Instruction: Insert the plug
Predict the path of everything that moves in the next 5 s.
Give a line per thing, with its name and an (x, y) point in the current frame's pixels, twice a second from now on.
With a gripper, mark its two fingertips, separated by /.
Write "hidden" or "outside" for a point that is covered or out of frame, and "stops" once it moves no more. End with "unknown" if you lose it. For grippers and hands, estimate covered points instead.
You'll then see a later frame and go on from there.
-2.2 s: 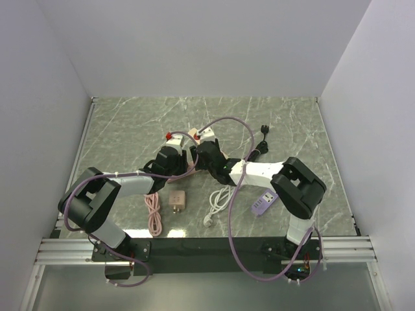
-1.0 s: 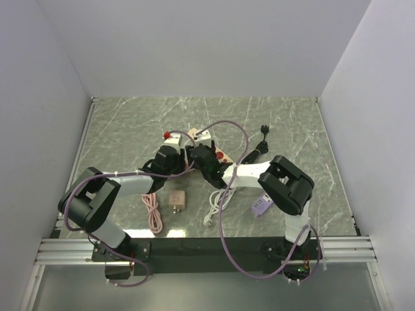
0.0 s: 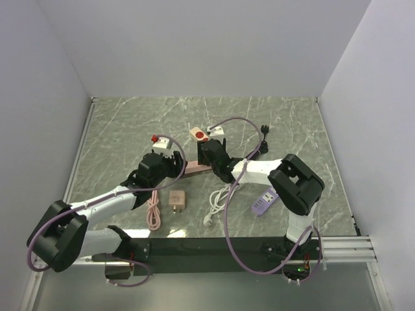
pink cube adapter: (177, 200) (177, 200) (177, 200) (177, 200) (175, 200) (180, 194) (195, 178) (188, 155) (185, 156) (185, 160) (184, 162)
robot's left gripper: (174, 160)/(187, 162) (164, 157)/(180, 158) (159, 159)/(177, 158) (147, 163)/(165, 157) (143, 166)/(161, 159) (141, 167)/(160, 160) (142, 161)/(161, 156) (163, 154)/(179, 162) (173, 153)/(186, 166) (181, 157)/(191, 173) (187, 162)/(193, 176)
robot's right gripper: (202, 155)/(215, 153) (208, 169)/(228, 165) (201, 176)/(221, 168) (170, 199)/(188, 189) (161, 201)/(180, 191) (168, 201)/(181, 194) (187, 179)/(200, 174) (186, 158)/(191, 150) (187, 161)/(187, 152) (187, 166)/(186, 156) (187, 169)/(185, 158)

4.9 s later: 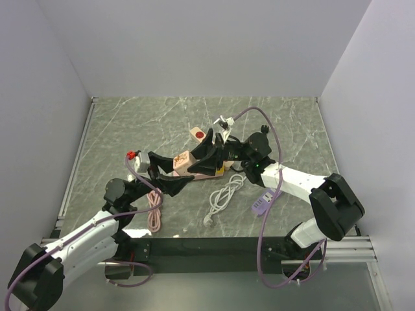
pink power strip: (198, 173) (198, 173) (198, 173) (198, 173) (198, 173) (198, 173) (198, 173) (198, 173) (196, 173) (191, 171) (188, 170)
yellow cube adapter: (215, 163) (215, 163) (215, 163) (215, 163) (215, 163) (215, 163) (215, 163) (215, 163) (214, 162) (206, 156) (198, 150)
pink cube adapter: (184, 162) (186, 166) (188, 165) (189, 162) (194, 161) (202, 159) (213, 157) (220, 161) (218, 173) (217, 171) (212, 163)
robot's left gripper: (187, 162)/(193, 176) (188, 165)/(195, 179) (188, 164)/(196, 178) (187, 161)/(195, 173) (190, 159)/(200, 170) (190, 160)/(200, 171) (186, 158)/(199, 170) (180, 156)/(196, 162) (169, 152)/(185, 153) (169, 158)/(184, 158) (174, 163)/(188, 162)
robot's right gripper: (187, 169)/(185, 158) (188, 174)/(187, 161) (192, 175)/(195, 160) (199, 162)/(208, 148) (184, 157)/(201, 146) (184, 167)/(198, 157) (191, 164)/(203, 158) (209, 166)/(223, 161) (210, 175)/(224, 171) (209, 172)/(222, 168) (204, 164)/(217, 160)

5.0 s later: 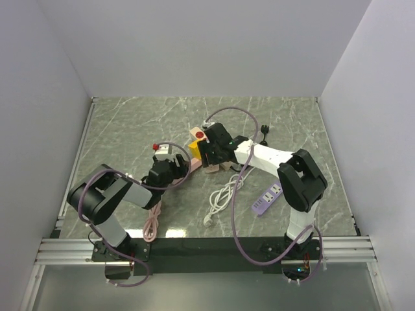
pink power strip: (187, 170) (192, 168) (196, 168) stops
yellow cube adapter: (197, 149) (200, 148) (207, 150) (207, 150) hidden hidden hidden hidden hidden hidden hidden
pink cube adapter: (211, 163) (218, 156) (227, 150) (215, 154) (203, 159) (193, 164) (192, 164) (191, 164) (191, 165) (192, 165) hidden
robot's left gripper: (175, 163)/(189, 162) (184, 164)/(197, 165) (185, 165)/(200, 167) (171, 166)/(186, 166) (168, 175)/(183, 174) (169, 175)/(183, 173) stops
robot's right gripper: (203, 163)/(216, 159) (209, 157)/(223, 154) (214, 147)/(228, 143) (199, 156)/(210, 148) (191, 167)/(199, 157) (185, 169)/(193, 159) (185, 167)/(194, 157) (185, 167)/(194, 157) (185, 168)/(194, 157) (186, 169)/(195, 159) (186, 170)/(196, 161)

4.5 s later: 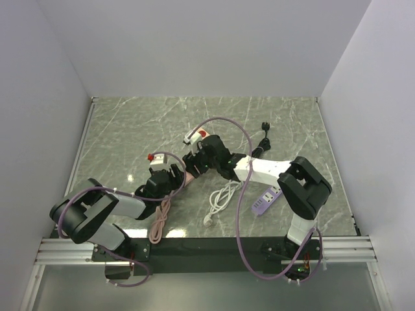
pink power strip: (196, 168) (196, 168) (196, 169) (196, 170) (196, 170) (196, 171) (195, 172) (195, 173) (193, 173) (190, 172) (167, 169)
yellow cube adapter: hidden hidden (209, 150) (208, 149) (210, 150) (211, 151) (211, 153) (211, 155) (209, 155) (206, 156) (178, 149)
pink cube adapter: (192, 165) hidden hidden hidden (191, 166) (191, 165) (190, 166) (190, 168) (188, 168) (184, 168) hidden
robot's left gripper: (171, 174)/(184, 173) (172, 174)/(184, 173) (172, 174)/(183, 173) (170, 174)/(181, 173) (168, 175)/(179, 173) (168, 176)/(178, 175) (169, 175)/(180, 174) (171, 172)/(182, 171) (169, 172)/(179, 171) (154, 165)/(165, 162) (143, 163)/(154, 159)
robot's right gripper: (186, 170)/(195, 159) (186, 171)/(196, 161) (187, 172)/(197, 163) (184, 170)/(195, 161) (185, 171)/(195, 162) (186, 174)/(197, 166) (185, 174)/(197, 168) (184, 176)/(197, 170) (183, 179)/(197, 174) (179, 177)/(193, 172) (155, 173)/(167, 165)

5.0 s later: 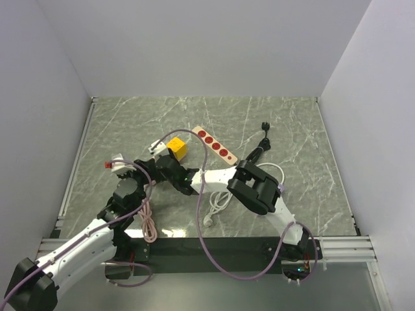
yellow cube adapter: (176, 148) (167, 146) (169, 146) stops
white plug with coiled cord: (222, 200) (222, 200) (222, 200) (222, 200) (222, 200) (222, 200) (222, 200) (220, 198) (217, 192) (220, 183) (222, 181)
robot's left gripper: (142, 163)/(153, 159) (135, 165)/(147, 159) (135, 165)/(147, 159) (141, 168)/(153, 163) (141, 168)/(153, 163) (164, 166)/(176, 167) (188, 175)/(197, 181) (196, 185)/(204, 193) (202, 188)/(210, 198) (209, 192)/(217, 201) (215, 198)/(218, 202)
robot's right gripper: (154, 173)/(166, 165) (147, 173)/(158, 163) (145, 178)/(159, 164) (158, 191)/(170, 174) (168, 185)/(182, 168) (201, 179)/(220, 170) (218, 197)/(238, 193) (218, 206)/(219, 206) (223, 190)/(224, 190) (225, 184)/(226, 184) (228, 180)/(229, 180)

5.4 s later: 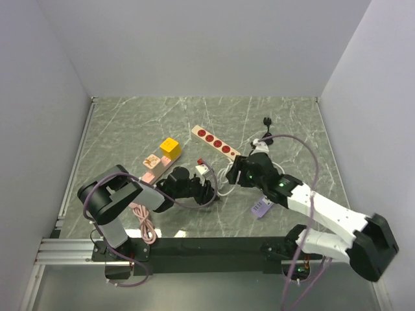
white plug with coiled cord: (224, 181) (224, 178) (224, 183) (224, 190) (223, 194) (222, 199) (221, 202) (220, 202) (226, 194) (232, 180) (238, 176)
robot's left gripper: (216, 193)/(219, 197) (210, 184)/(214, 190) (209, 190)/(211, 197) (209, 198)/(211, 205) (207, 199)/(210, 206) (206, 200)/(209, 207) (205, 202)/(207, 209) (202, 198)/(205, 205) (184, 152)/(199, 164) (200, 111)/(215, 119) (208, 113)/(220, 119)
robot's right gripper: (227, 175)/(241, 176) (221, 167)/(237, 164) (206, 178)/(217, 164) (200, 190)/(202, 177) (207, 202)/(209, 190) (207, 202)/(209, 194) (205, 209)/(208, 201) (205, 205)/(205, 204) (218, 190)/(219, 189) (225, 171)/(227, 170) (233, 167)/(235, 167)

